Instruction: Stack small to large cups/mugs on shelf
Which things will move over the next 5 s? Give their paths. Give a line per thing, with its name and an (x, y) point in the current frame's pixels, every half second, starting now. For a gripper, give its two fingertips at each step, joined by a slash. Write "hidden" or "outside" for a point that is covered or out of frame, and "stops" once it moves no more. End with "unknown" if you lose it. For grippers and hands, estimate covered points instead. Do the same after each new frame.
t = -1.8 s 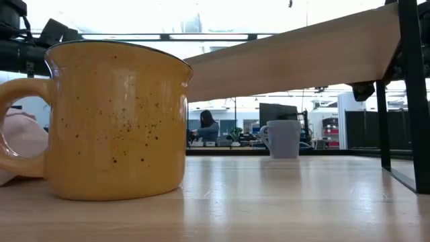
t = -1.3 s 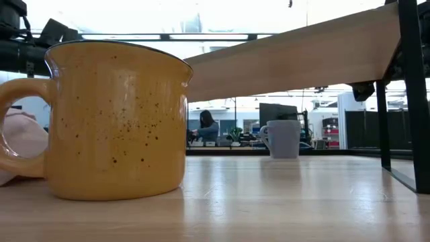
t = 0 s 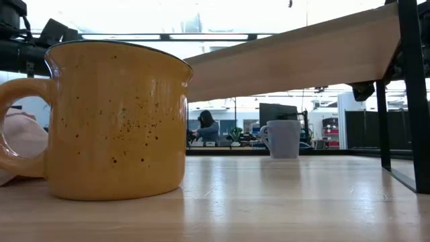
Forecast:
robot's right gripper: (315, 82)/(312, 88) (318, 48)/(317, 55) (321, 45)/(319, 55) outside outside/(381, 6) outside outside outside outside outside outside

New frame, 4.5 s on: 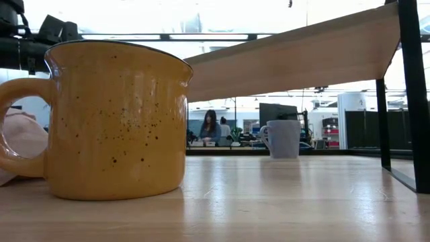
blue mug: hidden hidden hidden hidden (296, 11) (245, 14) (227, 30) (216, 41) (215, 44) stops
robot's left gripper: (109, 66)/(109, 66) (109, 66)/(109, 66) (107, 55)/(107, 55) (107, 54)/(107, 54) (108, 55)/(108, 55) (105, 34)/(105, 34) (108, 3)/(108, 3) outside (129, 1)/(129, 1) (127, 1)/(127, 1) (158, 14)/(158, 14)
robot's right gripper: outside outside outside outside (293, 36)/(293, 36) (248, 33)/(248, 33) (239, 51)/(239, 51) (224, 62)/(224, 63) (220, 61)/(221, 61) (211, 44)/(218, 51) (244, 27)/(245, 27)

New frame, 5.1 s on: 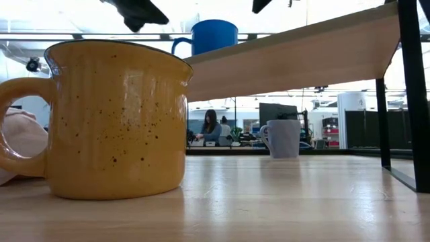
blue mug: (212, 44) (212, 44) (212, 44) (211, 44) (205, 50) (211, 55) (211, 55) (205, 53) (197, 50) (189, 49) (181, 48)
robot's left gripper: (165, 19)/(165, 19) (177, 44)/(177, 44) (181, 41)/(181, 41) (181, 36)/(181, 36) (175, 42)/(175, 42) (174, 38)/(174, 38) (175, 41)/(175, 41) (175, 42)/(175, 42) (164, 39)/(164, 39) (152, 38)/(152, 38) (147, 38)/(147, 38)
robot's right gripper: (248, 23)/(248, 23) (267, 44)/(267, 44) (238, 49)/(238, 49) (228, 51)/(228, 51) (222, 60)/(222, 60) (223, 64)/(223, 64) (238, 74)/(238, 74) (221, 80)/(221, 80) (199, 70)/(199, 70) (192, 77)/(192, 77) (212, 66)/(212, 66)

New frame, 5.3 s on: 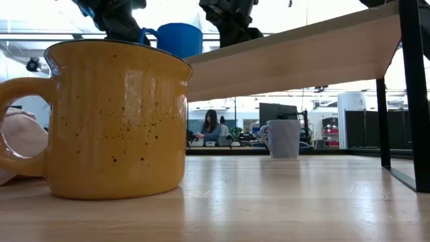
light gray faceted mug: (282, 139) (282, 139) (282, 139) (282, 139) (282, 139) (282, 139) (282, 139) (284, 136) (272, 65) (265, 16) (251, 11)
robot's left gripper: (147, 41)/(147, 41) (148, 29)/(148, 29) (131, 14)/(131, 14) (117, 8)/(117, 8) (116, 12)/(116, 12) (117, 17)/(117, 17) (116, 16)/(116, 16) (116, 16)/(116, 16) (115, 16)/(115, 16) (113, 21)/(113, 21) (113, 20)/(113, 20)
robot's right gripper: (215, 67)/(215, 67) (225, 62)/(225, 62) (264, 63)/(264, 63) (273, 90)/(285, 92) (278, 119)/(288, 119) (277, 128)/(287, 129) (275, 133)/(280, 134) (280, 129)/(280, 129) (281, 62)/(281, 62) (262, 39)/(262, 39) (246, 26)/(247, 26)

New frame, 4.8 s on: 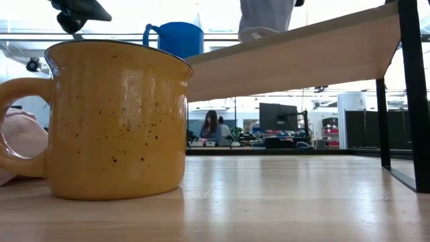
light gray faceted mug: (265, 8) (230, 16) (239, 14) (245, 17) (248, 19) (245, 20) (240, 22) stops
robot's left gripper: (113, 21)/(113, 21) (113, 19)/(113, 19) (116, 24)/(116, 24) (119, 20)/(119, 20) (119, 21)/(119, 21) (119, 21)/(119, 21) (119, 22)/(119, 22) (113, 14)/(113, 14) outside outside outside
robot's right gripper: (260, 29)/(260, 29) (232, 32)/(232, 33) (241, 35)/(241, 35) (242, 43)/(242, 43) (243, 43)/(243, 43) (239, 49)/(239, 50) (235, 43)/(237, 47) (239, 12)/(243, 18) outside outside outside

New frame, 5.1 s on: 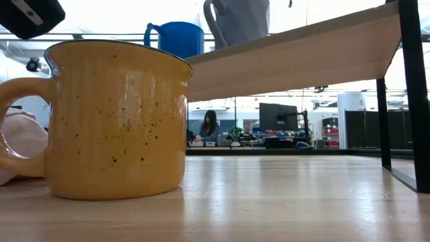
yellow speckled mug: (106, 120) (106, 120) (106, 120) (106, 120) (112, 120) (122, 120) (207, 110) (212, 110) stops
robot's left gripper: outside (27, 14)/(27, 14) outside (12, 27)/(12, 27) (54, 33)/(54, 33) (97, 84)/(97, 84) (130, 35)/(130, 35) (123, 17)/(123, 17) outside outside outside

